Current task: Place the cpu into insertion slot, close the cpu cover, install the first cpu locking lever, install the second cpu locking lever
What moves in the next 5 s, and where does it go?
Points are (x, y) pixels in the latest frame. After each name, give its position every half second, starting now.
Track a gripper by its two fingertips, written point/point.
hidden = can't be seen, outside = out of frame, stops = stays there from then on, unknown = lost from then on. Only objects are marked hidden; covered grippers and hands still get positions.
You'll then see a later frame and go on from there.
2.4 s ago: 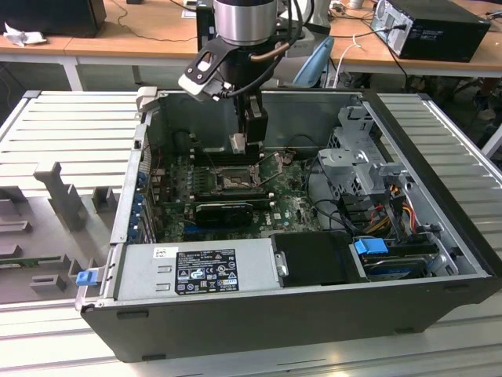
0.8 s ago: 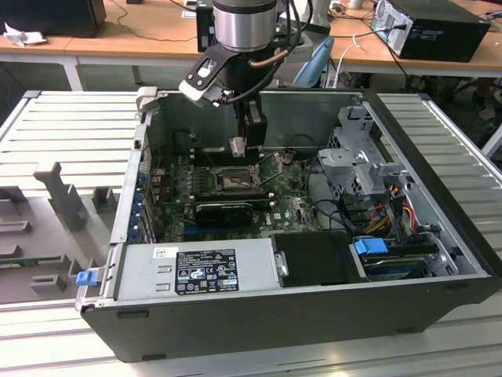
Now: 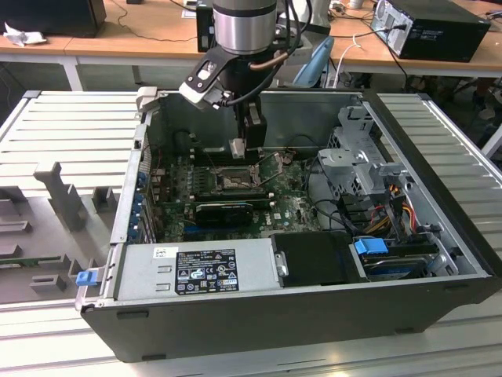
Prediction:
silver square CPU: (245, 148) (245, 149) (244, 150) (244, 151) (244, 152) (244, 153) (243, 154) (243, 155) (243, 157) stops
gripper: (251, 159)/(245, 142) (250, 160)/(245, 143) (250, 161)/(245, 144) (250, 162)/(245, 145) (250, 163)/(244, 146) (250, 164)/(244, 147) (250, 165)/(244, 148) (250, 166)/(244, 149) (249, 168)/(244, 151) (249, 170)/(245, 152) (248, 172)/(246, 155)

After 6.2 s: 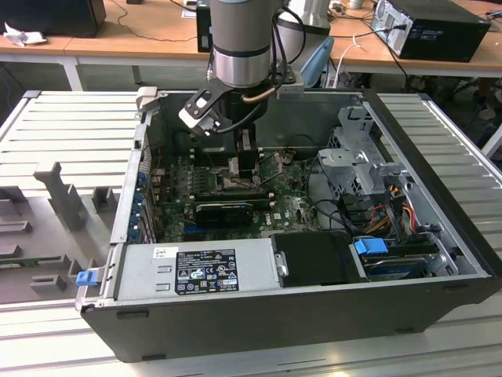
silver square CPU: (242, 167) (240, 169) (239, 171) (238, 173) (237, 175) stops
gripper: (246, 178)/(244, 161) (245, 179)/(242, 162) (241, 181)/(239, 165) (240, 184)/(238, 168) (239, 187)/(237, 171) stops

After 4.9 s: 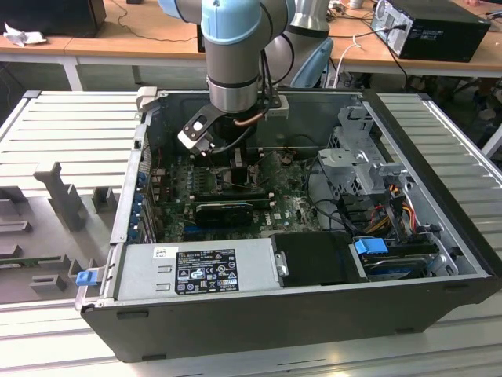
gripper: (238, 190)/(236, 174) (238, 189)/(236, 173) (238, 189)/(236, 171) (238, 189)/(236, 170) (239, 190)/(236, 171) (239, 190)/(237, 171) (239, 189)/(237, 170) (239, 185)/(237, 169) (239, 180)/(238, 173) (239, 176)/(239, 176) (239, 174)/(239, 174)

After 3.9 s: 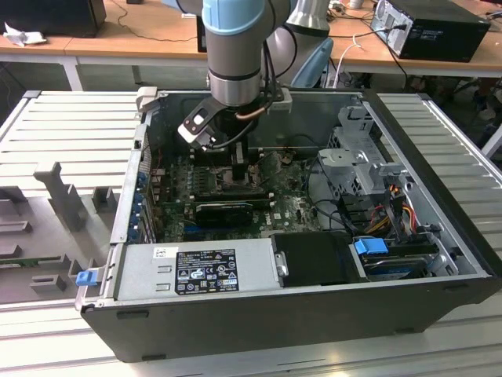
gripper: (239, 181)/(238, 172) (239, 176)/(239, 176) (239, 175)/(239, 175) (239, 173)/(239, 173) (242, 173)/(242, 173) (245, 170)/(245, 170) (245, 168)/(245, 168) (245, 167)/(245, 167) (245, 165)/(245, 165) stops

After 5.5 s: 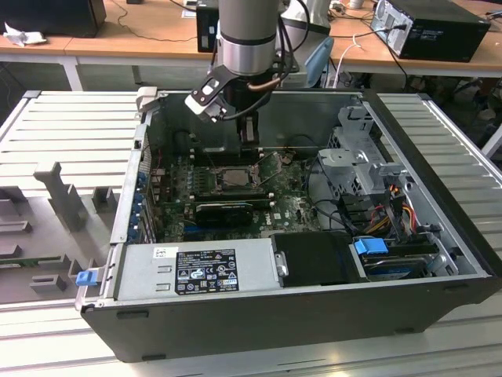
gripper: (246, 158)/(246, 158) (246, 156)/(246, 155) (250, 155)/(250, 155) (253, 155)/(253, 155) (255, 155)/(255, 155) (256, 155)/(256, 154) (258, 154)/(258, 154) (259, 154)/(259, 154) (261, 154)/(261, 154) (264, 154)/(264, 154) (267, 154)/(267, 153)

